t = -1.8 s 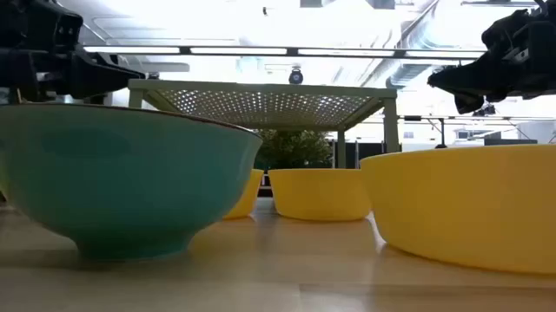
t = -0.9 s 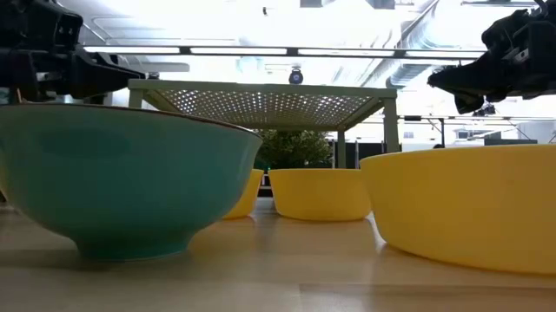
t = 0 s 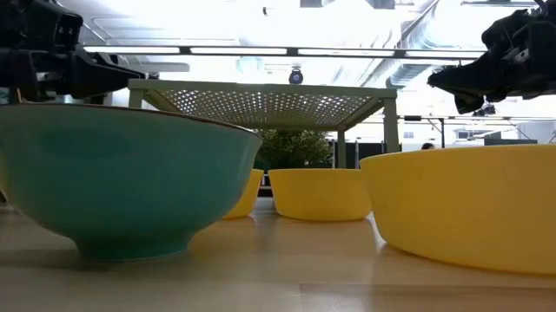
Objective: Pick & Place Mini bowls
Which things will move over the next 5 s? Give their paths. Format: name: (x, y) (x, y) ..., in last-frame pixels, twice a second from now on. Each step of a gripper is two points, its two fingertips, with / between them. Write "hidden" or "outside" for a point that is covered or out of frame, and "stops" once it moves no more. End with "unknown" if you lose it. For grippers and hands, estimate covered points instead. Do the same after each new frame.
robot's right gripper: (428, 80)/(428, 80) (428, 80)/(428, 80) (428, 76)/(428, 76) (423, 81)/(423, 81) (430, 84)/(430, 84) (463, 96)/(463, 96) (488, 129)/(486, 132) (493, 156)/(484, 164) (484, 180)/(485, 182) (492, 186)/(493, 188) (497, 185)/(497, 185)

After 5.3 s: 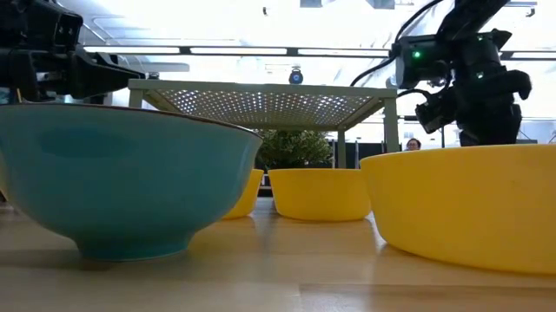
small teal bowl: hidden hidden (460, 56) (425, 65) (380, 75) (335, 85) (334, 82) (328, 77) (327, 75) (327, 79) (325, 80)
robot's right gripper: (508, 179)/(508, 179) (504, 132)/(504, 132) (466, 77)/(466, 77) (416, 63)/(416, 63) (357, 73)/(357, 73) (352, 94)/(352, 94) (352, 93)/(352, 94) (342, 89)/(343, 89) stops

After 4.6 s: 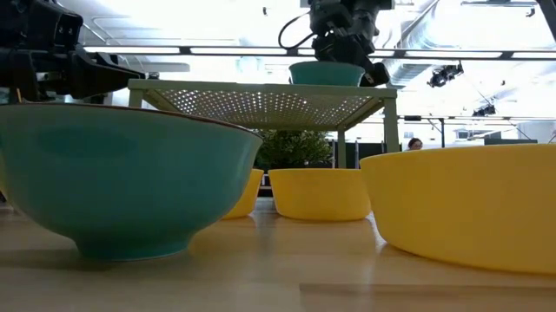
robot's right gripper: (343, 88)/(344, 89) (342, 88)/(343, 90) (339, 85)/(345, 92) (338, 83)/(347, 94) (341, 84)/(351, 96) (341, 80)/(351, 93) (350, 50)/(359, 63) (382, 11)/(387, 26) (451, 16)/(453, 31) (513, 52)/(510, 68) (552, 85)/(539, 106)

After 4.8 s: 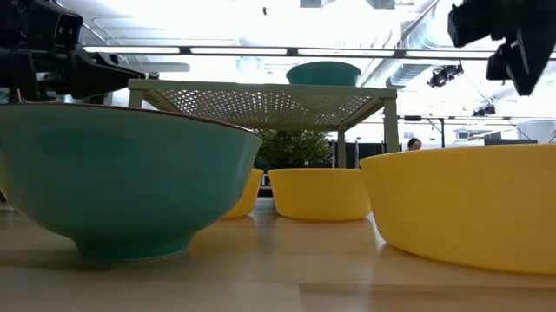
robot's right gripper: (539, 74)/(530, 93) outside outside outside outside outside outside outside outside outside outside

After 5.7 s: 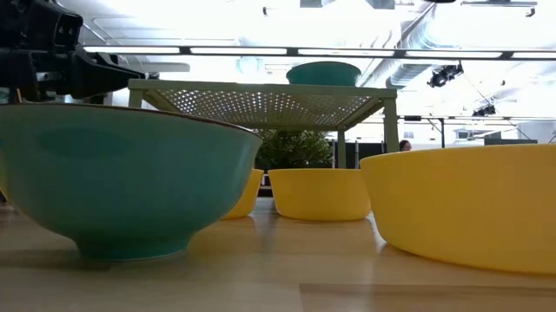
small teal bowl: hidden (346, 6) (341, 22) (335, 38) (330, 54) (325, 58) (326, 70) stops
robot's right gripper: outside (349, 25)/(349, 25) (331, 58)/(331, 58) (347, 70)/(347, 70) (345, 71)/(346, 72) (340, 76)/(341, 77) (341, 79)/(342, 80) (339, 75)/(345, 82) (338, 74)/(345, 82) (339, 59)/(346, 69) (349, 33)/(349, 36)

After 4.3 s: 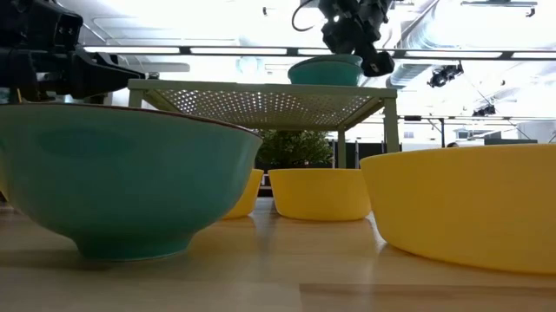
robot's right gripper: (338, 68)/(344, 77) (353, 47)/(356, 55) (334, 22)/(334, 22) (347, 27)/(347, 27) (358, 40)/(358, 40) (343, 61)/(343, 61) (340, 36)/(340, 36) (366, 30)/(366, 30) (435, 12)/(435, 12) outside outside

